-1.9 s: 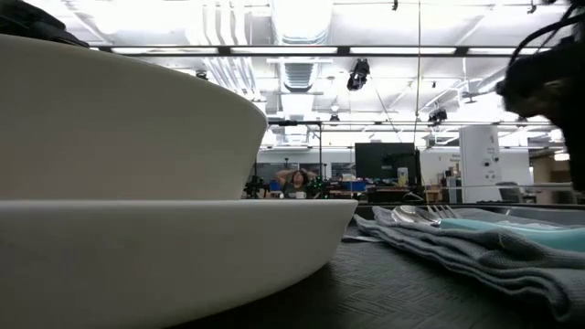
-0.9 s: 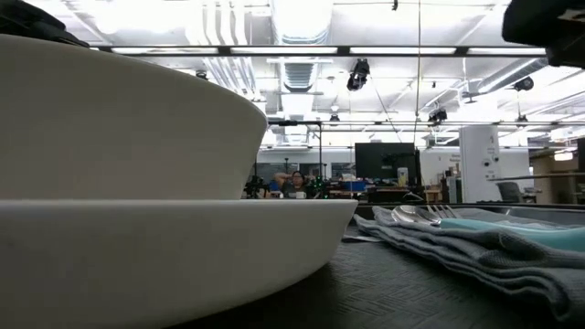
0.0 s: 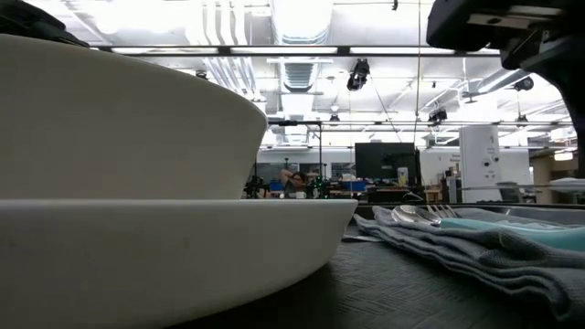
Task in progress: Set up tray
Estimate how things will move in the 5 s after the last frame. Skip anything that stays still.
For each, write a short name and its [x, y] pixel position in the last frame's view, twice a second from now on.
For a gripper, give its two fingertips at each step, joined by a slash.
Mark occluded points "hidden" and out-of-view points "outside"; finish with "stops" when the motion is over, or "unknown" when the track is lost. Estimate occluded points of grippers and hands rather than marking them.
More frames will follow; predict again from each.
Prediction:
table knife: [551, 186] [548, 196] [548, 220] [549, 226] [548, 225] stops
robot's right gripper: outside outside outside outside outside outside outside [535, 188]/[559, 192] [535, 180]/[551, 185] [450, 156]/[445, 156] [457, 159]/[441, 155]

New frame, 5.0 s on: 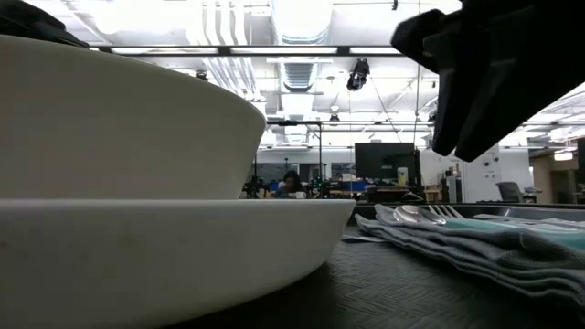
robot's right gripper: [457, 159]/[441, 155] [454, 144]/[435, 139] [493, 144]/[468, 140] [510, 119]/[488, 118] [535, 76]/[515, 80] outside outside outside outside outside outside

